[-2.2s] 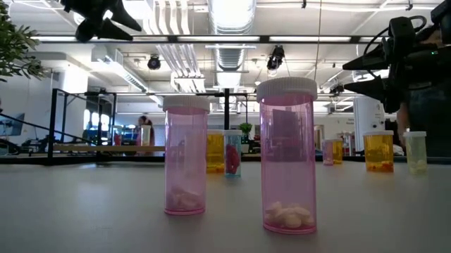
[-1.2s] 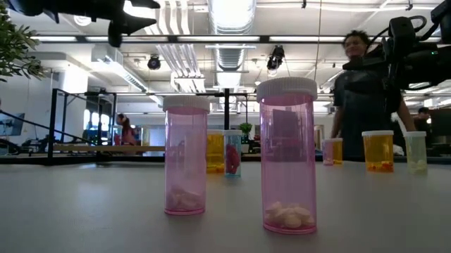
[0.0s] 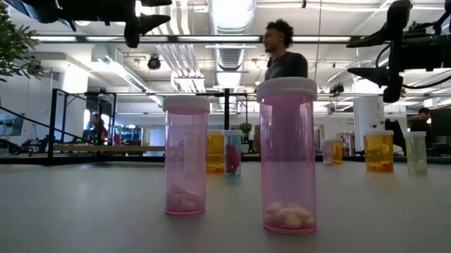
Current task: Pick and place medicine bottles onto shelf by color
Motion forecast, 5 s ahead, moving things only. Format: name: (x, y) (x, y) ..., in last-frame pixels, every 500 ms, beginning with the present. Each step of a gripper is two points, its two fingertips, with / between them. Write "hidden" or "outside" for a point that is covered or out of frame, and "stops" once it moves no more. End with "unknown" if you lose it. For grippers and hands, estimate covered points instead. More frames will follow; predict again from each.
orange pill bottle: (214, 152) (214, 152) (214, 152) (214, 152) (214, 152) (214, 152) (214, 152) (214, 152) (214, 152) (214, 152) (204, 147)
robot's left gripper: (171, 17)/(172, 3) (171, 14)/(171, 0) (170, 12)/outside (171, 12)/outside outside outside outside outside outside stops
robot's right gripper: (344, 55)/(347, 76) (347, 45)/(349, 67) (352, 18)/(350, 40) (323, 17)/(327, 37) outside/(284, 20) (234, 14)/(241, 35) (216, 49)/(227, 64) (206, 80)/(218, 93) (216, 122)/(217, 121) (210, 154)/(213, 149) (204, 150)/(208, 146)

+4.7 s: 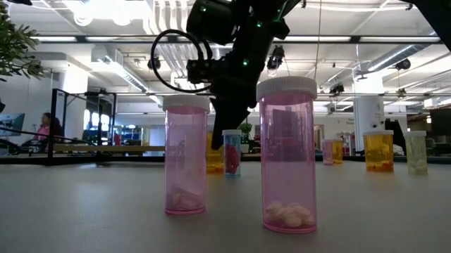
orange pill bottle: (214, 152) (197, 144) (181, 137) (176, 138) (179, 145) (181, 150) stops
robot's right gripper: (207, 151)/(210, 147) (204, 149)/(208, 146) (181, 136)/(188, 135) (169, 128)/(182, 132) (169, 136)/(182, 139) (170, 145)/(183, 146) (170, 145)/(183, 146) (167, 140)/(186, 143) (201, 93)/(216, 102) (232, 110)/(233, 114) (219, 141)/(222, 140)

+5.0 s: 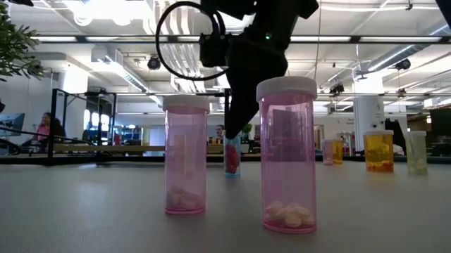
blue bottle with red pills: (232, 153) (232, 153) (221, 148) (202, 140) (199, 141) (200, 145) (202, 147) (205, 150) (207, 152) stops
robot's right gripper: (219, 141)/(222, 140) (219, 150)/(222, 148) (220, 150)/(221, 149) (198, 140)/(202, 140) (192, 138)/(198, 140) (193, 140)/(199, 141) (196, 142)/(200, 142) (199, 146)/(202, 145) (199, 147)/(204, 146) (197, 126)/(206, 128) (193, 97)/(199, 103)

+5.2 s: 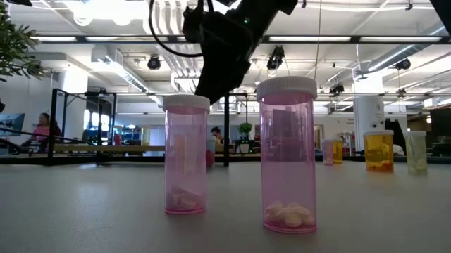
pale translucent pill bottle: (190, 154) (190, 154) (190, 154) (185, 145) (184, 142) (187, 144) (191, 151) stops
robot's right gripper: (188, 106)/(193, 110) (186, 128)/(193, 132) (178, 136)/(188, 141) (174, 132)/(180, 135) (173, 126)/(179, 128) (180, 133)/(186, 134) (183, 137)/(189, 138) (183, 138)/(191, 139) (186, 113)/(196, 116) (224, 67)/(230, 74) (259, 50)/(262, 61)

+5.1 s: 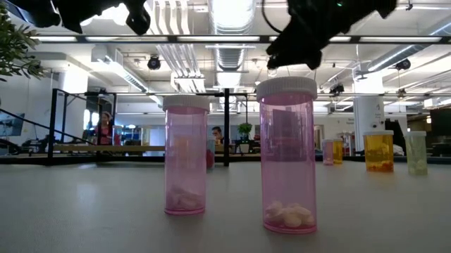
robot's left gripper: outside outside (182, 18)/outside (184, 23)/(177, 3) (184, 26)/(177, 6) (182, 41)/(177, 21) (179, 70)/(179, 52) (190, 64)/(189, 50) (183, 94)/(182, 87) (181, 115)/(180, 109) (182, 134)/(179, 134)
robot's right gripper: (264, 49)/(267, 61) (299, 52)/(301, 66) (314, 74)/(316, 88) (321, 94)/(324, 106) (328, 108)/(332, 121) stops

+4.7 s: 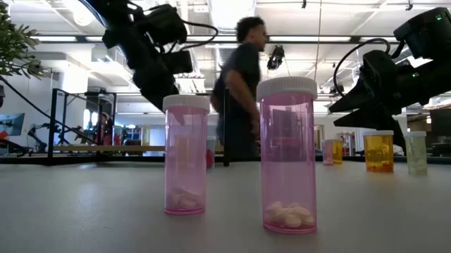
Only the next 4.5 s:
orange pill bottle: (181, 151) (181, 151) (181, 151) (181, 149) (180, 139) (178, 129) (177, 136) stops
robot's left gripper: (181, 124)/(178, 121) (181, 140)/(178, 141) (176, 142)/(174, 144) (184, 134)/(184, 134) (186, 106)/(189, 107) (169, 121)/(174, 123) (168, 128)/(174, 129) stops

